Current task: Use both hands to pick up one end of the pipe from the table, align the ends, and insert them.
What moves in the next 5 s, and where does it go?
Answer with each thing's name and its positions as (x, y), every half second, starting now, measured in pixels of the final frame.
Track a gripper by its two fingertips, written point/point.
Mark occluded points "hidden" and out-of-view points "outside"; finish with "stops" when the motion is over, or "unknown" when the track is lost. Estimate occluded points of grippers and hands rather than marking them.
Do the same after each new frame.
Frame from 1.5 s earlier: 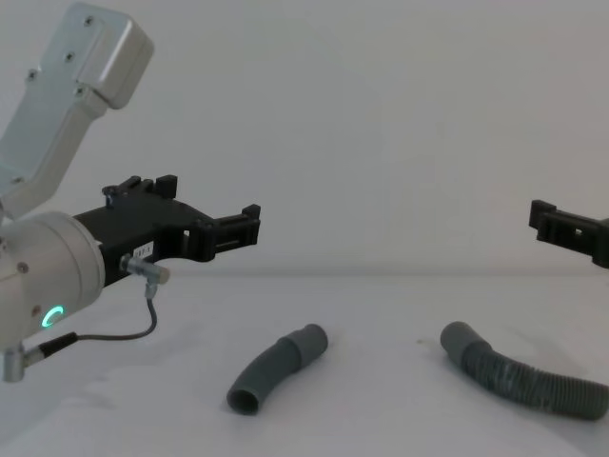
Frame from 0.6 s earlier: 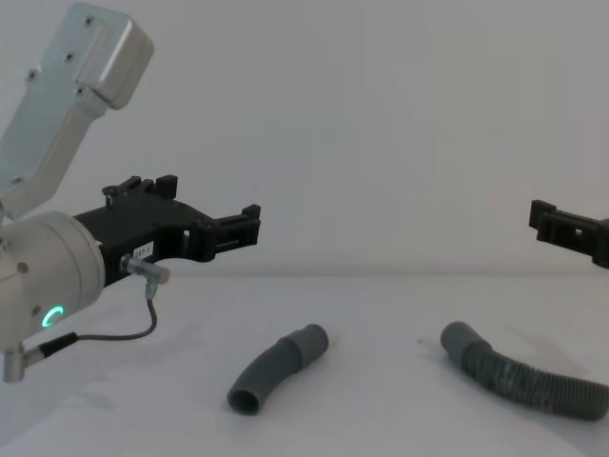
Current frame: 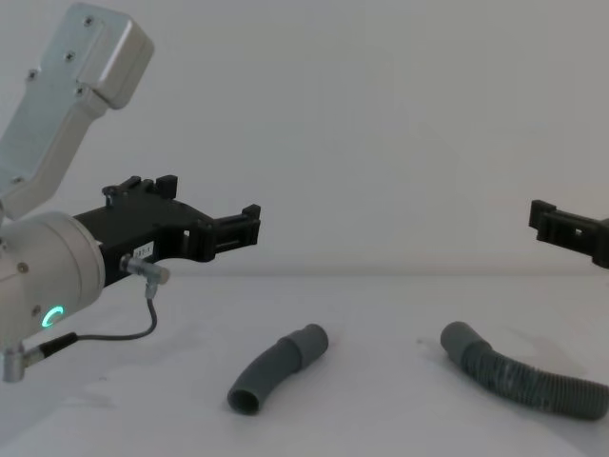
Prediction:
gray corrugated hose: (521, 379) (521, 379) (521, 379) (521, 379) (521, 379) (521, 379) (521, 379) (521, 379) (519, 380) (516, 383) (509, 386)
robot's left gripper: (175, 182)/(254, 215) (193, 190)/(269, 221) (225, 247)/(299, 275) (242, 292)/(317, 320) (249, 303)/(325, 334) (247, 323)/(323, 355) (247, 334)/(322, 367) (246, 341)/(322, 376) (239, 343)/(316, 377) (247, 347)/(303, 372) (260, 353)/(284, 363)
robot's right gripper: (533, 207)/outside (521, 210)/(606, 194) (511, 241)/(592, 221) (493, 273)/(573, 254) (475, 298)/(554, 278) (468, 336)/(544, 312) (458, 362)/(533, 334) (452, 376)/(526, 347) (448, 384)/(522, 355) (456, 380)/(507, 360) (474, 373)/(493, 366)

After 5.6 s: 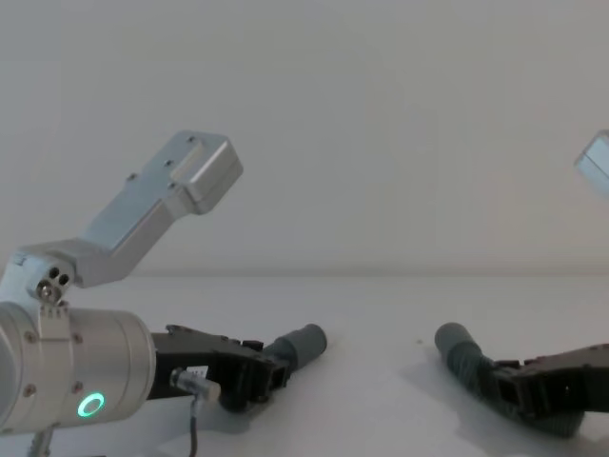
gray hose with white connector: (276, 362) (277, 344) (285, 288) (297, 240) (312, 197) (328, 166) (335, 144) (339, 130) (336, 128) stops
gray corrugated hose: (505, 387) (509, 360) (521, 298) (548, 250) (578, 210) (594, 192) (583, 209) (577, 224) (580, 236) (573, 233) (563, 226)
robot's left gripper: (260, 353)/(284, 364) (261, 338)/(285, 349) (268, 280)/(289, 296) (283, 226)/(300, 249) (299, 182)/(311, 212) (316, 143)/(320, 180) (327, 116)/(321, 158) (326, 102)/(314, 146) (322, 100)/(309, 144) stops
robot's right gripper: (479, 372)/(490, 368) (485, 345)/(495, 341) (507, 291)/(516, 286) (543, 243)/(550, 234) (596, 213)/(599, 199) outside outside outside outside outside (602, 231)/(600, 213)

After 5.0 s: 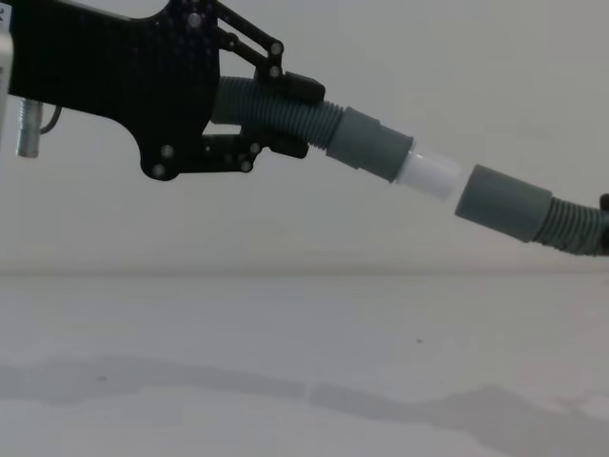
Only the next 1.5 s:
gray corrugated hose: (563, 226) (558, 215) (554, 216) (551, 213)
robot's right gripper: (602, 231)/(600, 213) (591, 218)/(589, 200) (587, 218)/(584, 201) (583, 217)/(581, 199)

